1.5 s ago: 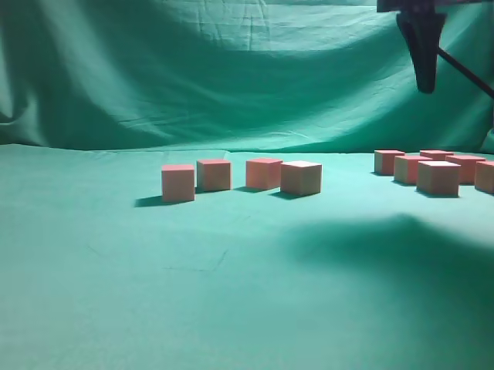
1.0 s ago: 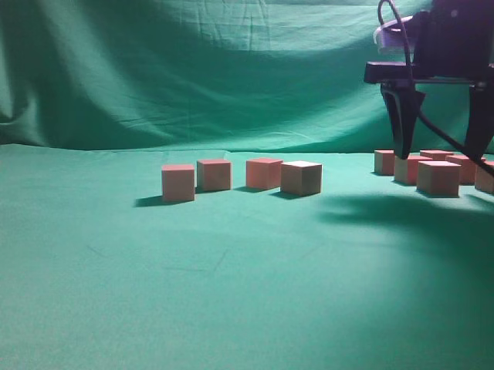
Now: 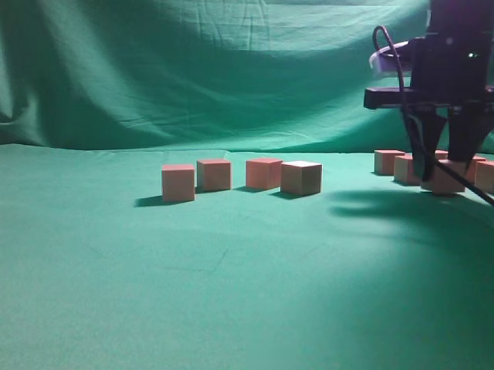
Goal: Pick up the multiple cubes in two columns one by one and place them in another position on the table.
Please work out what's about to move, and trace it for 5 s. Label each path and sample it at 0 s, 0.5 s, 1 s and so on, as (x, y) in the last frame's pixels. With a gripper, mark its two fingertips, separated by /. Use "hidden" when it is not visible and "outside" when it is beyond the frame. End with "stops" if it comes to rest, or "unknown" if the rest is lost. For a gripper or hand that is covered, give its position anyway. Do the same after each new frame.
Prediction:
pink cube: (443, 177) (355, 179) (268, 181) (197, 184) (193, 189) stops
pink cube: (492, 177) (492, 177) (492, 177) (492, 177) (492, 177) (492, 177) (492, 177) (492, 177) (492, 177) (488, 154) (482, 124)
black robot gripper: (424, 180)/(459, 176) (336, 183)/(372, 176) (247, 186)/(284, 177) (176, 189)/(213, 178) (172, 193)/(208, 183) (170, 196)/(205, 186) outside outside (485, 138)/(492, 139) (478, 130)/(492, 129) (469, 120)/(492, 116)

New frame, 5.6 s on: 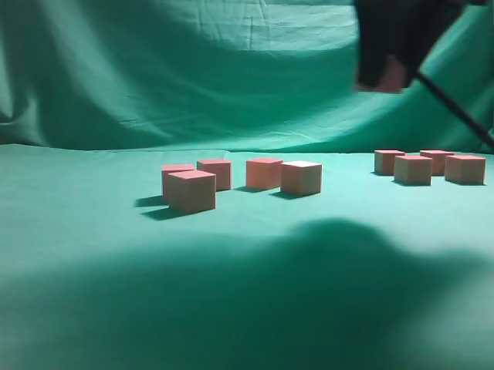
pink cube: (381, 75) (269, 151) (247, 192) (237, 196) stops
pink cube: (412, 170) (412, 170) (412, 170) (412, 170) (412, 170) (412, 170) (412, 170) (412, 170) (412, 170) (414, 136) (387, 54)
black robot gripper: (368, 85)/(404, 79) (265, 166)/(293, 156) (244, 207)/(268, 195) (233, 213)/(258, 199) (226, 192)/(260, 181) (218, 128)/(279, 125) (283, 143)/(343, 140) (349, 158)/(408, 156) (392, 175)/(432, 172) (397, 143)/(429, 139) (370, 62)/(405, 57)

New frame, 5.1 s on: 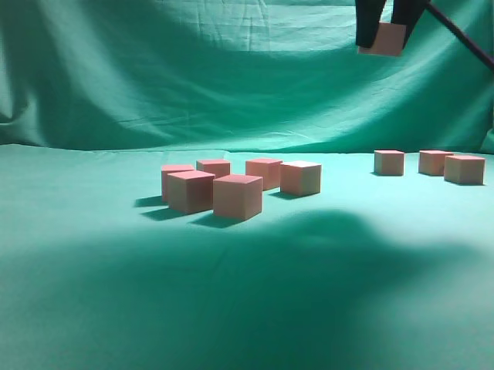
pink cube: (382, 39) (343, 78) (308, 119) (287, 163) (287, 180) (294, 206) (291, 207) stops
black robot gripper: (364, 47)/(401, 42) (320, 87)/(365, 80) (283, 128)/(333, 121) (260, 170)/(309, 166) (262, 188)/(310, 185) (270, 217)/(316, 213) (273, 190)/(322, 183) (285, 118)/(344, 105) (350, 81)/(409, 70) (444, 114)/(492, 113) (449, 165)/(492, 164)

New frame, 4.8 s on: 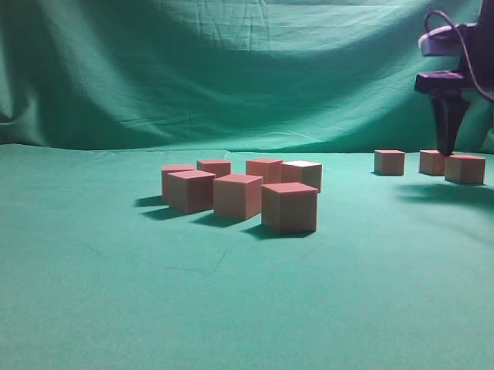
pink cube: (465, 170) (468, 167) (447, 104) (378, 70) (266, 119) (286, 196) (299, 224) (300, 228) stops
black robot gripper: (446, 156)/(492, 156) (453, 179)/(488, 177) (430, 117)/(470, 112) (358, 87)/(405, 80) (242, 143)/(296, 135) (268, 222)/(314, 207) (280, 249)/(330, 228) (278, 232)/(349, 203) (276, 220)/(361, 187) (362, 12)/(434, 1) (376, 104)/(437, 102)

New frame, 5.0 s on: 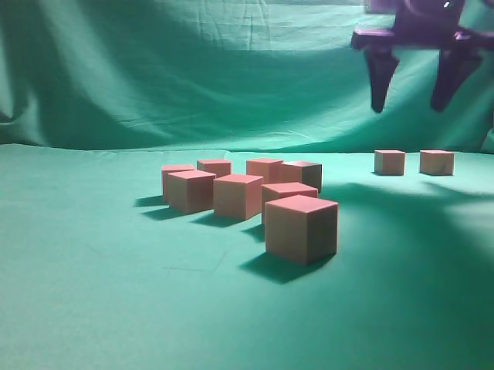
pink cube: (389, 163) (389, 163) (387, 161) (349, 52) (293, 12) (246, 62) (206, 156) (189, 230) (195, 233) (201, 236) (203, 237)
black robot gripper: (377, 112)/(438, 110) (361, 152)/(411, 150) (367, 164)/(399, 160) (331, 56)/(361, 49) (269, 12)/(310, 7) (215, 66)/(262, 57) (168, 169)/(217, 153) (145, 246)/(194, 224) (129, 180)/(187, 165) (113, 114)/(179, 105) (199, 93)/(266, 88)

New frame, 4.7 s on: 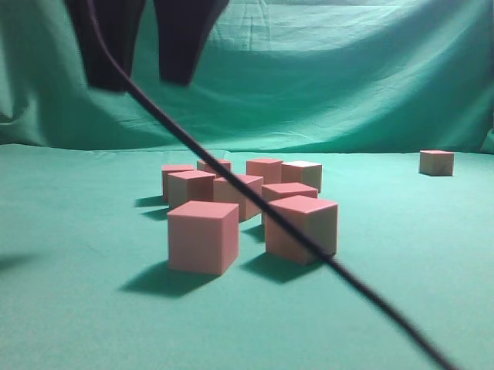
pink cube: (436, 163) (436, 163) (436, 163) (436, 163) (436, 163) (419, 125) (304, 108) (185, 92) (117, 164) (114, 213) (116, 223)
black robot gripper: (107, 90)/(177, 84) (251, 94)/(316, 90) (394, 98)/(456, 96) (414, 150)/(466, 146) (417, 170)/(454, 168) (404, 132)/(435, 127) (282, 120)/(324, 113) (155, 109)/(210, 101) (83, 184)/(144, 175) (81, 234)/(140, 221) (57, 173)/(136, 171)

